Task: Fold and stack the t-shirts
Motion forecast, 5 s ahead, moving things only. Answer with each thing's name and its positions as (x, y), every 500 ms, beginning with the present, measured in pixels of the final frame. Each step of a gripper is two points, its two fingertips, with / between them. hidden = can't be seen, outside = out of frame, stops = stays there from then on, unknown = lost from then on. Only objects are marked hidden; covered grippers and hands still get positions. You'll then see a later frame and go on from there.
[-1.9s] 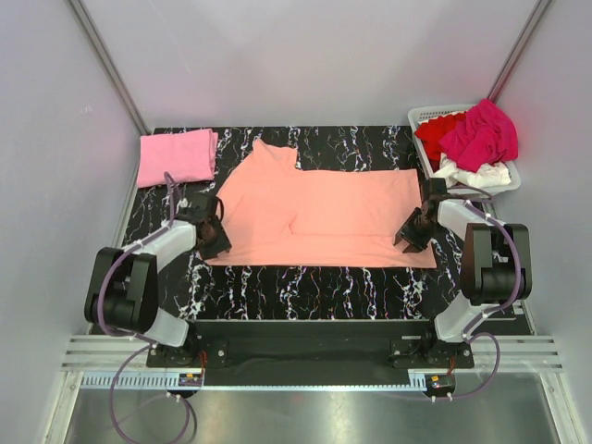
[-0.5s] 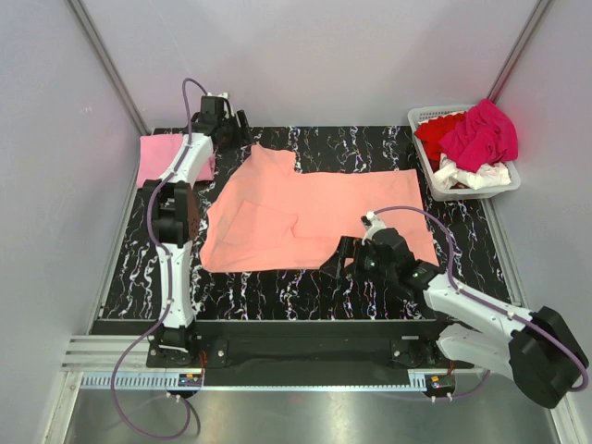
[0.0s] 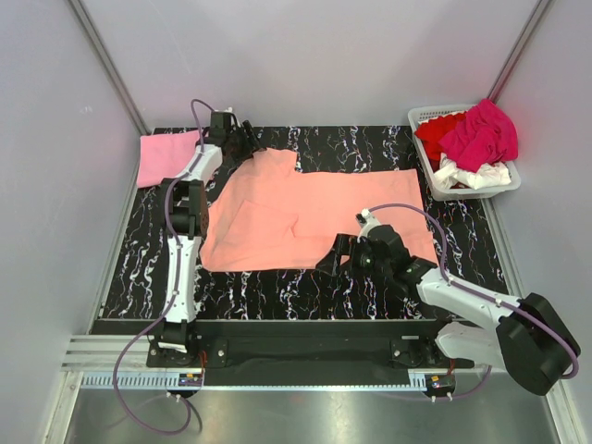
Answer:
robot's left gripper: (251, 156)/(264, 149) (249, 153)/(261, 145) (248, 149)/(260, 141) (257, 149)/(258, 149) (244, 142)/(244, 142) (234, 172)/(234, 172) (216, 181)/(217, 181) (211, 188)/(211, 188) (211, 188)/(211, 188) (214, 186)/(214, 185) (229, 150)/(229, 150)
robot's right gripper: (318, 266)/(339, 267) (318, 263)/(338, 265) (319, 261)/(338, 264) (319, 260)/(338, 263) (331, 213)/(355, 220) (362, 153)/(387, 163) (371, 171)/(392, 177) (377, 167)/(395, 173) (376, 165)/(387, 168) (381, 166)/(381, 166) (388, 158)/(388, 158)

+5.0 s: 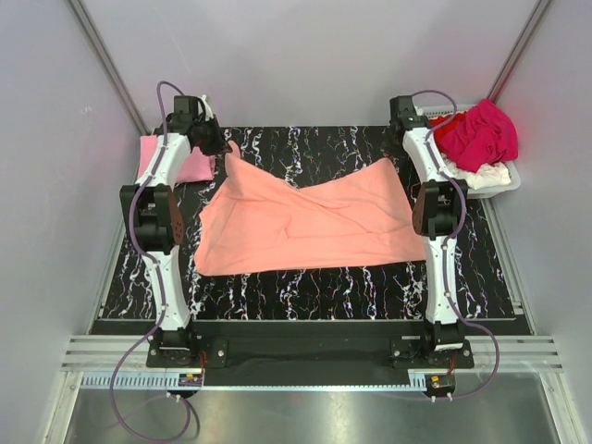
salmon t-shirt: (309, 222) (309, 210) (309, 212) (311, 219) (311, 225) (311, 227) (312, 228) (312, 228) (312, 228) (313, 230) (293, 244)
robot's left gripper: (230, 150)/(230, 150) (234, 140)/(235, 139) (235, 151)/(237, 150) (233, 169)/(234, 169) (229, 189)/(231, 189) (227, 200)/(229, 199) (221, 232)/(233, 228) (217, 232)/(232, 227) (235, 231)/(247, 228) (245, 235)/(256, 231) (286, 170)/(299, 169)
robot's right gripper: (390, 156)/(390, 156) (413, 152)/(413, 152) (410, 156)/(410, 156) (419, 170)/(419, 170) (421, 186)/(421, 186) (422, 191)/(422, 191) (417, 201)/(431, 211) (412, 195)/(432, 209) (373, 196)/(390, 205) (371, 221)/(386, 229) (278, 328)/(299, 322)

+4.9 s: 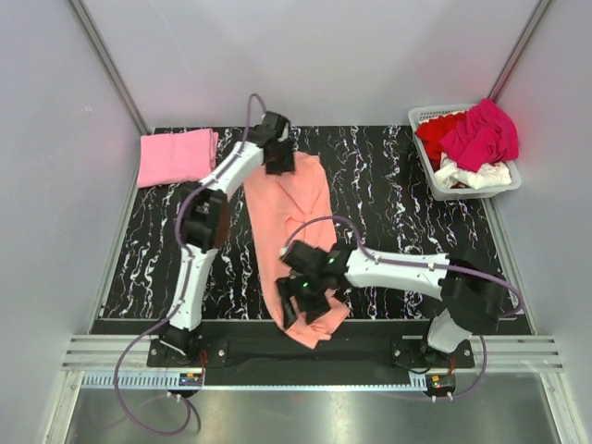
salmon t-shirt: (293, 244) (295, 243) (294, 243) (294, 243) (294, 243) (294, 244) (294, 245) (292, 246) (291, 247) (294, 244) (309, 231)
robot's left gripper: (281, 175)/(293, 173) (242, 166)/(266, 164) (201, 233)/(227, 231) (186, 243)/(214, 240) stops
robot's right gripper: (285, 325)/(306, 320) (304, 227)/(330, 228) (303, 196)/(320, 196) (315, 184)/(330, 187) (313, 190)/(325, 194) (315, 192)/(315, 192) (284, 210)/(284, 210) (269, 216)/(288, 208) (284, 186)/(302, 181) (285, 193)/(300, 192) (314, 162)/(325, 167)

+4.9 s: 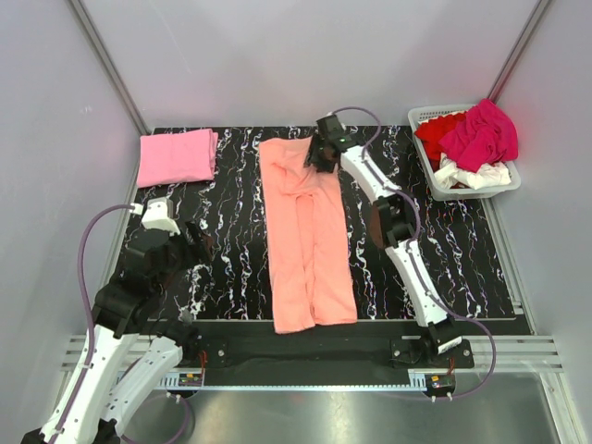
salmon t-shirt: (308, 233) (316, 216) (317, 216) (317, 216) (317, 216) (317, 216) (317, 217) (319, 221) (318, 213) (317, 200) (317, 196)
robot's left gripper: (182, 243)/(211, 238) (183, 243)/(212, 238) (210, 246)/(236, 243) (255, 277)/(276, 275) (264, 294)/(284, 291) (268, 303)/(288, 300) (278, 302)/(283, 301) (294, 309)/(294, 309) (293, 286)/(293, 285) (280, 239)/(281, 239) (286, 217)/(287, 217)
robot's right gripper: (306, 167)/(318, 171) (317, 147)/(333, 156) (333, 158)/(357, 168) (354, 277)/(374, 284) (353, 297)/(365, 303) (355, 300)/(355, 300) (355, 299)/(355, 299) (361, 298)/(361, 298) (361, 273)/(361, 273) (361, 223)/(361, 223) (359, 205)/(359, 205)

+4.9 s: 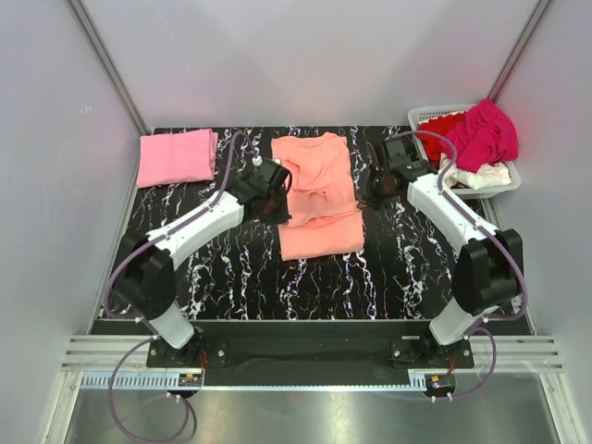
robot's left gripper: (285, 221)/(286, 221) (288, 213)/(288, 213) (286, 208)/(287, 208) (269, 179)/(281, 174) (285, 219)/(299, 216) (288, 247)/(299, 244) (281, 246)/(296, 245) (274, 262)/(293, 258) (283, 263)/(298, 257) (287, 260)/(299, 254) (288, 256)/(295, 252)
robot's right gripper: (360, 206)/(360, 206) (355, 201)/(355, 201) (354, 202)/(354, 202) (352, 170)/(369, 180) (348, 212)/(355, 216) (353, 238)/(354, 239) (358, 230)/(374, 238) (362, 244)/(378, 252) (361, 242)/(367, 246) stops

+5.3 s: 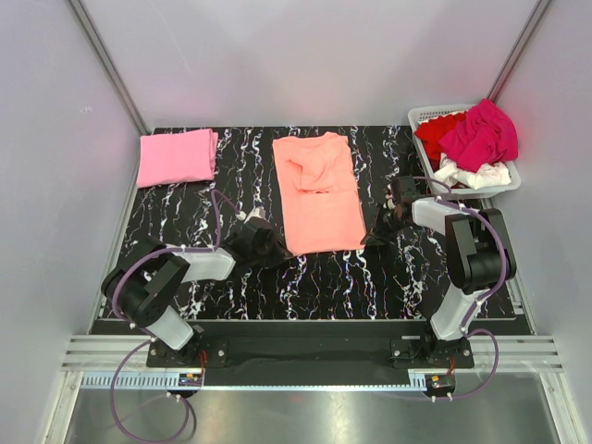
salmon t-shirt: (319, 194) (318, 197) (319, 213) (322, 226) (324, 226) (325, 221) (324, 214) (322, 207) stops
robot's left gripper: (291, 255)/(291, 255) (290, 253)/(290, 253) (290, 266)/(290, 266) (288, 263)/(288, 263) (281, 237)/(281, 236) (281, 216)/(281, 216) (275, 193)/(276, 193) (264, 192)/(275, 186) (275, 210)/(289, 206) (271, 225)/(284, 221) (286, 224)/(297, 222)
robot's right gripper: (363, 243)/(363, 243) (365, 245)/(365, 245) (372, 248)/(372, 248) (378, 248)/(378, 248) (372, 218)/(372, 218) (365, 197)/(365, 197) (346, 170)/(348, 171) (339, 174)/(353, 184) (352, 202)/(369, 212) (350, 217)/(366, 227) (343, 204)/(356, 210)

